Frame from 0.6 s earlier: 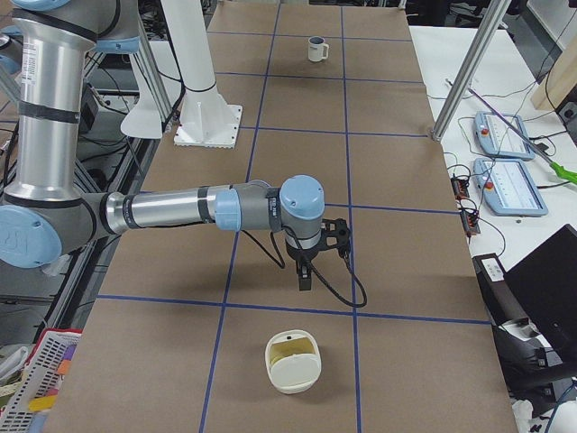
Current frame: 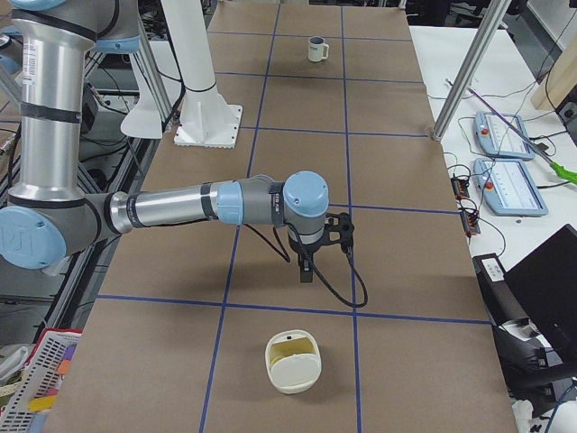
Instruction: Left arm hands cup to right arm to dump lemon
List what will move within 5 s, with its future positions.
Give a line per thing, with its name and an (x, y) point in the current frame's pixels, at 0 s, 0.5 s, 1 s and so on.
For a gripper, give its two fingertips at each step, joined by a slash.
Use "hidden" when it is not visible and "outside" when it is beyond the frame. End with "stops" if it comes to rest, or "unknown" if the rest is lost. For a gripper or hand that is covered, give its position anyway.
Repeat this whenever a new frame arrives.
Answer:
robot's right gripper: (304, 245)/(305, 276) (305, 242)/(307, 273) (303, 245)/(305, 276) (302, 252)/(303, 282) (302, 266)/(303, 297) (304, 271)/(304, 302) (304, 269)/(304, 300) (306, 266)/(306, 297) stops

